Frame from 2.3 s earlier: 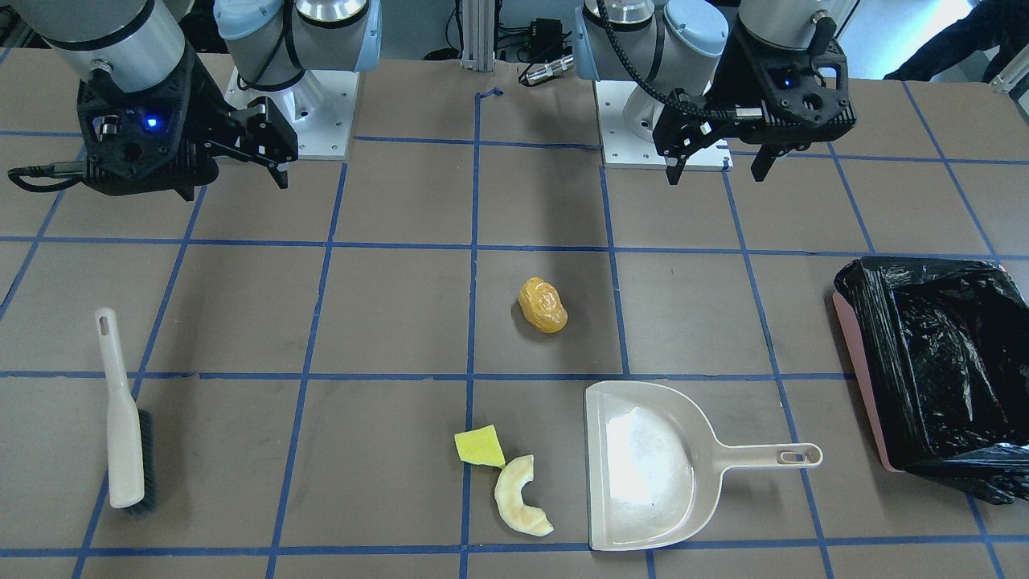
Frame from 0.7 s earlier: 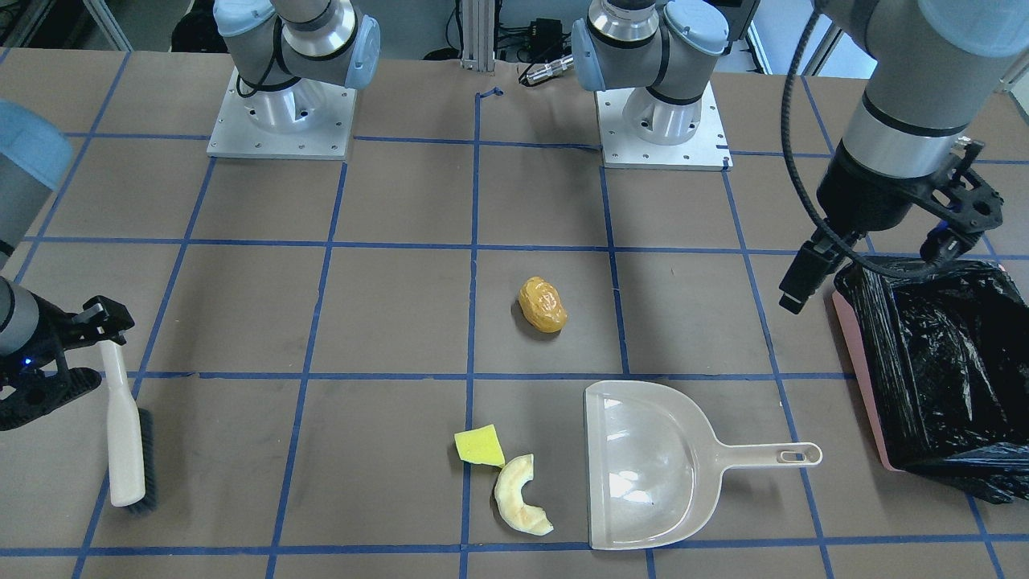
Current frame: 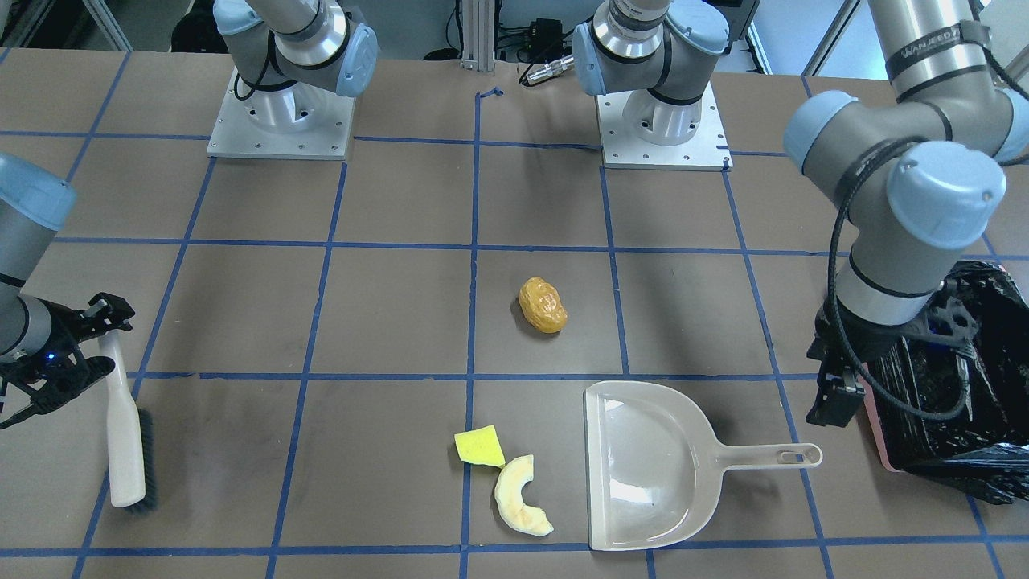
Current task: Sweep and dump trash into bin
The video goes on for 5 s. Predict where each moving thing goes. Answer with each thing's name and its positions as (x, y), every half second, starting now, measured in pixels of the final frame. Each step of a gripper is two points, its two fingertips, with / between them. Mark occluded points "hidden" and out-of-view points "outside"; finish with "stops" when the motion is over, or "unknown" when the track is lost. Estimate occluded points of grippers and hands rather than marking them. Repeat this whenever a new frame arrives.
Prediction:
white hand brush: (125, 423) (125, 423) (125, 423) (134, 421) (147, 418) (156, 418) (244, 411) (341, 403) (435, 396) (451, 404) (466, 412)
beige dustpan: (664, 463) (664, 463) (664, 463) (664, 463) (664, 463) (661, 473) (652, 478) (643, 482) (634, 486) (640, 487) (646, 488)
yellow-green sponge piece: (479, 445) (479, 445) (479, 445) (479, 445) (479, 445) (479, 445) (479, 445) (479, 445) (480, 446) (490, 448) (500, 451)
robot's left gripper: (815, 360)/(816, 419) (803, 416)/(815, 480) (780, 432)/(796, 495) (767, 442)/(782, 504) (761, 452)/(772, 497) (753, 465)/(758, 488) (753, 461)/(757, 484) (738, 464)/(742, 487) (729, 470)/(735, 493) (732, 473)/(738, 495) (751, 476)/(756, 499)
robot's right gripper: (127, 327)/(72, 363) (133, 319)/(85, 352) (132, 322)/(93, 346) (115, 329)/(97, 339) (109, 329)/(91, 338) (134, 319)/(112, 325) (259, 300)/(239, 301) (380, 289)/(362, 286) (477, 297)/(460, 292) (513, 307)/(497, 302) (516, 316)/(500, 310)

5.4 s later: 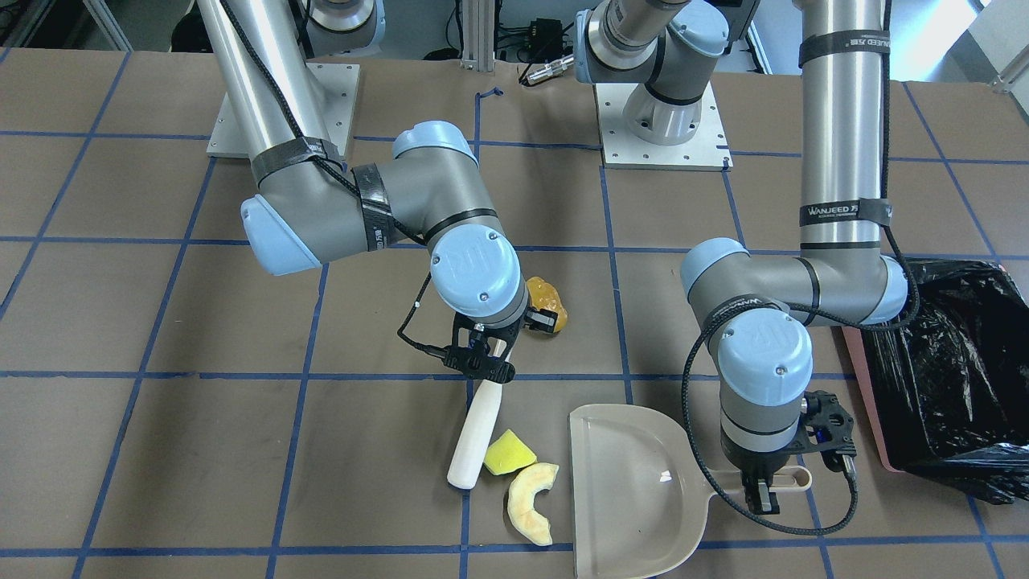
white hand brush: (479, 418) (511, 444) (535, 452) (555, 445) (572, 438) (481, 404) (410, 351) (395, 271) (439, 242) (464, 238) (481, 243)
beige dustpan: (651, 489) (651, 489) (650, 488) (648, 487) (646, 486) (644, 479) (646, 464) (653, 426) (645, 364) (639, 338) (633, 325)
yellow-green sponge piece: (508, 454) (542, 473) (572, 484) (598, 490) (624, 495) (622, 488) (623, 474) (628, 441) (622, 379) (617, 353) (613, 340)
pale curved croissant: (529, 503) (564, 517) (593, 526) (617, 531) (640, 535) (638, 528) (639, 512) (645, 474) (636, 408) (631, 381) (629, 367)
robot's left gripper: (749, 476)/(755, 499) (750, 477)/(755, 500) (747, 473)/(752, 496) (744, 471)/(750, 494) (744, 471)/(750, 494) (745, 469)/(751, 492) (740, 455)/(745, 477) (755, 422)/(760, 443) (743, 368)/(745, 386) (721, 324)/(722, 341) (716, 316)/(720, 333)
robot's right gripper: (522, 321)/(506, 316) (543, 348)/(526, 344) (584, 355)/(567, 353) (626, 345)/(608, 345) (597, 328)/(579, 326) (522, 316)/(503, 313) (436, 235)/(416, 232) (421, 172)/(403, 168) (460, 150)/(444, 146) (500, 150)/(485, 147) (512, 160)/(497, 156)

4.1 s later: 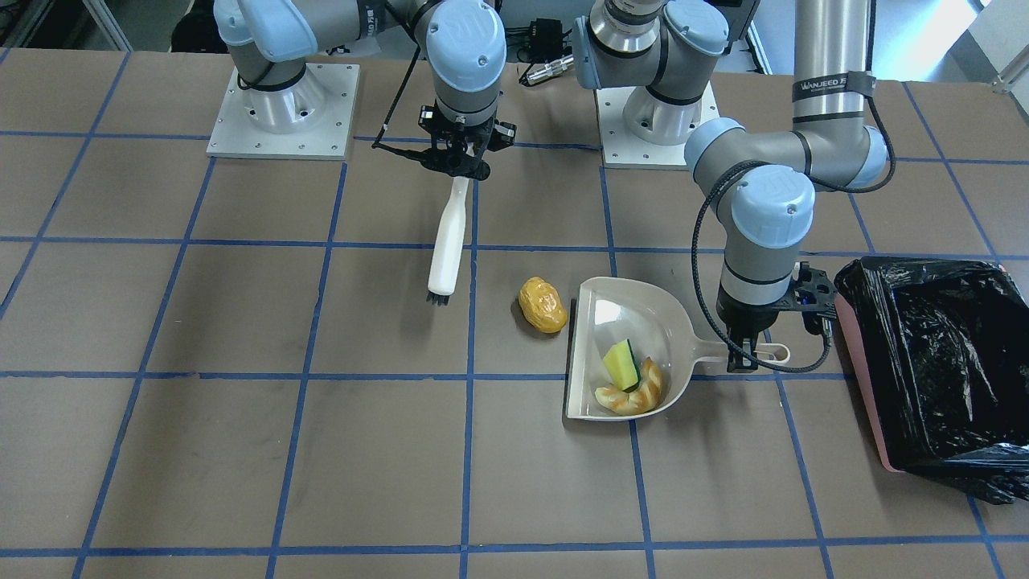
white hand brush: (450, 235) (468, 240) (485, 246) (498, 257) (512, 268) (560, 297) (577, 317) (524, 317) (421, 341) (285, 380) (149, 419)
beige dustpan: (643, 349) (637, 335) (633, 326) (633, 331) (633, 336) (630, 337) (627, 339) (627, 341) (679, 340) (764, 336) (848, 332)
golden-brown potato: (542, 304) (542, 304) (542, 304) (542, 304) (543, 304) (587, 318) (616, 328) (611, 329) (660, 325) (744, 317) (828, 310)
yellow-green sponge piece: (621, 363) (616, 349) (613, 341) (614, 346) (614, 350) (629, 343) (638, 339) (636, 341) (688, 340) (774, 335) (860, 331)
pale curved croissant: (633, 392) (631, 377) (629, 368) (630, 372) (632, 376) (633, 373) (633, 372) (630, 374) (681, 374) (767, 373) (853, 372)
robot's left gripper: (734, 354)/(736, 372) (720, 318)/(722, 335) (715, 318)/(720, 334) (715, 320)/(720, 337) (715, 321)/(721, 338) (711, 320)/(717, 337) (709, 322)/(714, 338) (712, 326)/(717, 343) (709, 327)/(714, 344) (754, 330)/(763, 350) (923, 328)/(937, 349)
robot's right gripper: (476, 149)/(460, 145) (502, 152)/(487, 148) (517, 163)/(502, 159) (533, 177)/(519, 173) (549, 183)/(534, 179) (587, 211)/(572, 209) (615, 227)/(599, 226) (562, 221)/(545, 220) (447, 221)/(428, 218) (280, 259)/(260, 257) (155, 313)/(135, 312)

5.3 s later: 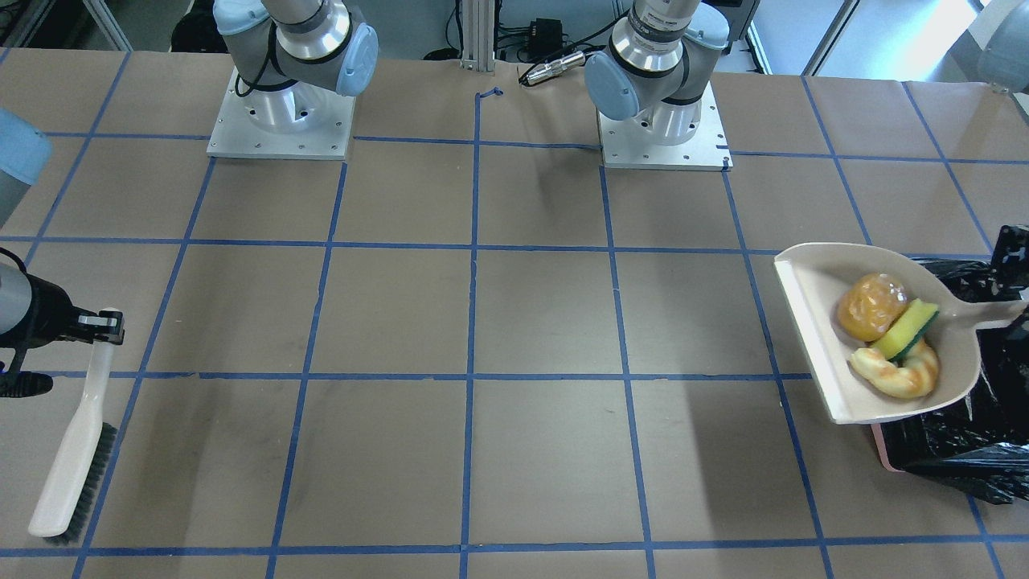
white hand brush: (79, 439) (87, 443) (97, 439) (105, 435) stops
beige dustpan: (892, 330) (973, 306) (1005, 321) (1024, 344) (1016, 359) (1016, 340) (1011, 332) (996, 349) (980, 367) (939, 388) (808, 419)
golden-brown potato: (871, 306) (963, 286) (1001, 303) (1022, 318) (987, 305) (935, 313) (899, 318) stops
yellow-green sponge piece: (905, 328) (993, 307) hidden hidden hidden hidden (934, 301) stops
pale curved croissant: (897, 372) (982, 346) (1010, 351) (1022, 355) (992, 340) (944, 348) (912, 354) hidden hidden hidden (912, 354)
robot's left gripper: (987, 319)/(1003, 339) outside outside outside outside outside outside outside outside outside (934, 422)/(944, 446)
robot's right gripper: (123, 337)/(103, 336) (124, 349)/(106, 349) (137, 345)/(119, 344) (141, 341)/(124, 341) (152, 343)/(96, 341) (124, 328)/(55, 325) (97, 265)/(13, 261) (198, 213)/(108, 203) (271, 196)/(182, 189) (288, 210)/(200, 209) (289, 213)/(201, 213)

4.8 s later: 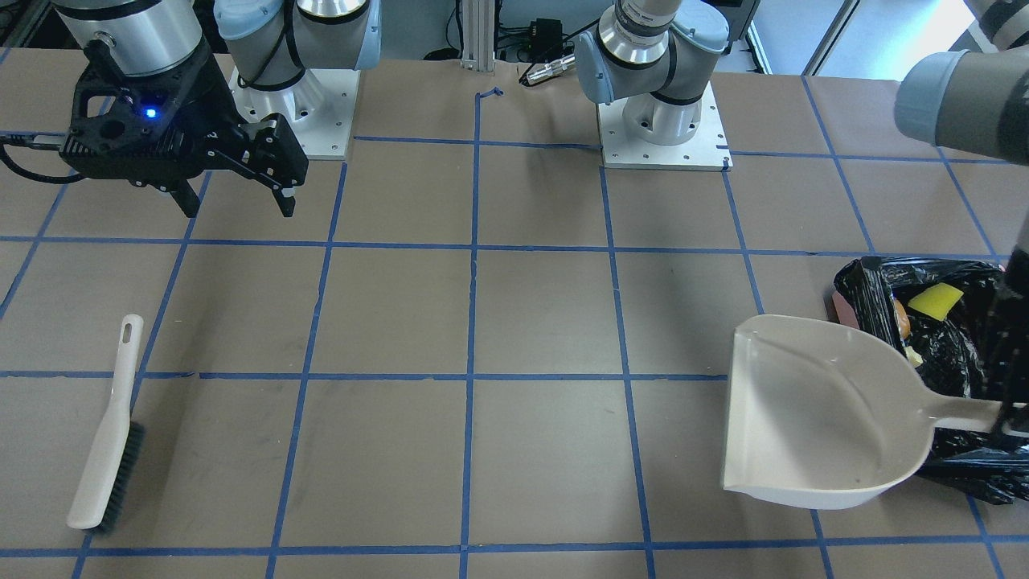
beige dustpan: (839, 412) (745, 432) (699, 447) (686, 459) (674, 470) (666, 473) (662, 466) stops
robot's left gripper: (1000, 426)/(1012, 449) (843, 426)/(851, 450) (786, 464)/(793, 487) (770, 473)/(777, 496) (767, 471)/(774, 494) (759, 461)/(765, 484) (754, 455)/(760, 477) (756, 451)/(762, 475) (762, 440)/(772, 477) (797, 415)/(792, 454) (819, 370)/(785, 406)

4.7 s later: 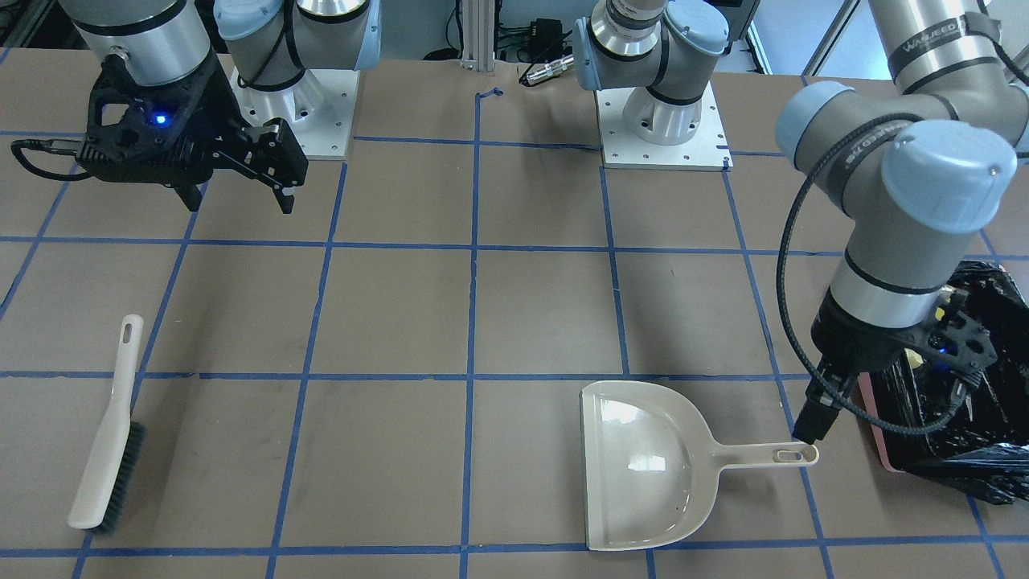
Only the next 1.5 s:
robot's left gripper: (818, 399)/(801, 440) (800, 345)/(753, 373) (757, 250)/(698, 263) (739, 213)/(665, 220)

